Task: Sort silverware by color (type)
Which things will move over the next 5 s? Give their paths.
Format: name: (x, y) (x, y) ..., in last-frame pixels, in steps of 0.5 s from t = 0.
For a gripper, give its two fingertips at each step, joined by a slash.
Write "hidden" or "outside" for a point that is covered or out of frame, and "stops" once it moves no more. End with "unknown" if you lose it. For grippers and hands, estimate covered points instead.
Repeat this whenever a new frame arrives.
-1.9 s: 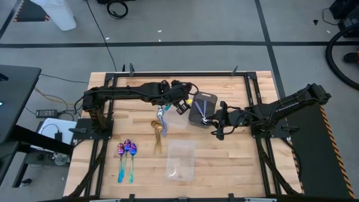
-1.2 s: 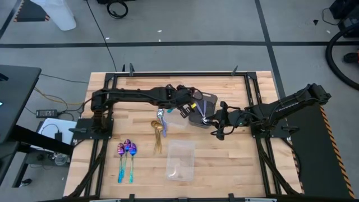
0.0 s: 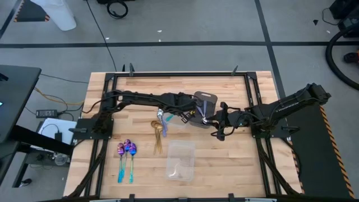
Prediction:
robot's left gripper: (179, 108)/(179, 108) (178, 110)/(178, 110) (176, 107)/(180, 111) (172, 109)/(176, 113) (165, 120)/(169, 123) (161, 133)/(166, 137) (159, 141)/(163, 145) (153, 152)/(158, 155) (143, 160)/(149, 163) (135, 164)/(140, 166) (132, 164)/(137, 166)

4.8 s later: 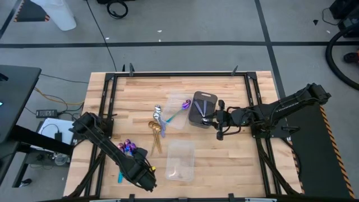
iridescent spoon: (132, 162) (132, 162) (132, 162) (132, 162) (134, 158) (139, 151) (146, 142) (152, 133) (157, 122) (165, 115) (170, 108)
robot's left gripper: (134, 164)/(139, 166) (131, 163)/(135, 165) (131, 162)/(135, 164) (133, 163)/(134, 163) (136, 159)/(136, 159) (139, 151)/(140, 151) (147, 142)/(148, 142) (153, 131)/(153, 132) (158, 122)/(159, 122) (166, 114)/(167, 115) (171, 107)/(171, 107)

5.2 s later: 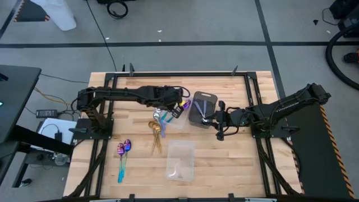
iridescent spoon: (172, 105) (176, 100) (177, 100) (178, 102) (179, 105) (179, 109) stops
robot's left gripper: (173, 104)/(173, 104) (176, 100)/(177, 100) (178, 99)/(178, 99) (179, 103)/(180, 103) (179, 105)/(179, 105) (177, 109)/(177, 109) (176, 108)/(178, 110) (176, 108)/(179, 112) (175, 106)/(179, 110) (171, 106)/(176, 110) (162, 114)/(166, 118)

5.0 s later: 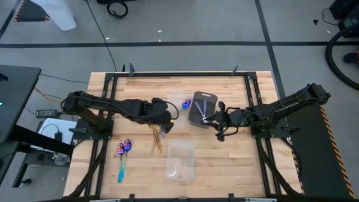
robot's left gripper: (162, 114)/(166, 118) (156, 133)/(160, 137) (148, 150)/(152, 154) (139, 159)/(143, 163) (135, 159)/(139, 163) (135, 156)/(139, 160) (124, 163)/(128, 166) (124, 160)/(128, 162) (123, 161)/(127, 162) (120, 161)/(124, 162) (120, 161)/(124, 162)
robot's right gripper: (204, 124)/(205, 120) (204, 124)/(204, 121) (204, 129)/(204, 125) (203, 127)/(203, 123) (202, 129)/(202, 125) (203, 130)/(203, 126) (203, 130)/(202, 126) (203, 130)/(202, 126) (203, 132)/(203, 128) stops

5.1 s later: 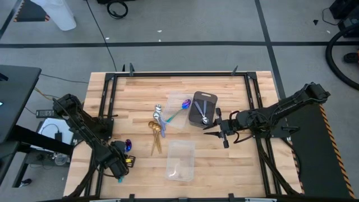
iridescent spoon: (121, 162) (120, 162) (120, 162) (122, 159) (128, 152) (136, 144) (147, 135) (157, 127) (166, 116) (173, 107) (177, 103)
robot's left gripper: (120, 160)/(124, 161) (121, 160)/(122, 161) (120, 159)/(121, 159) (122, 155)/(122, 156) (128, 149)/(129, 149) (138, 142)/(139, 142) (150, 133)/(150, 133) (157, 126)/(158, 127) (165, 111)/(166, 112) (175, 99)/(176, 100) (179, 101)/(179, 102)

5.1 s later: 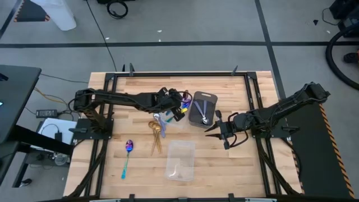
iridescent spoon: (177, 102) (177, 103) (176, 106) (177, 109) stops
robot's left gripper: (179, 102)/(179, 102) (179, 102)/(179, 103) (178, 105)/(178, 106) (176, 109)/(177, 109) (176, 108)/(178, 111) (175, 108)/(178, 111) (174, 113)/(177, 116) (172, 124)/(174, 127) (171, 128)/(174, 131) (163, 131)/(166, 134) (158, 131)/(162, 133)

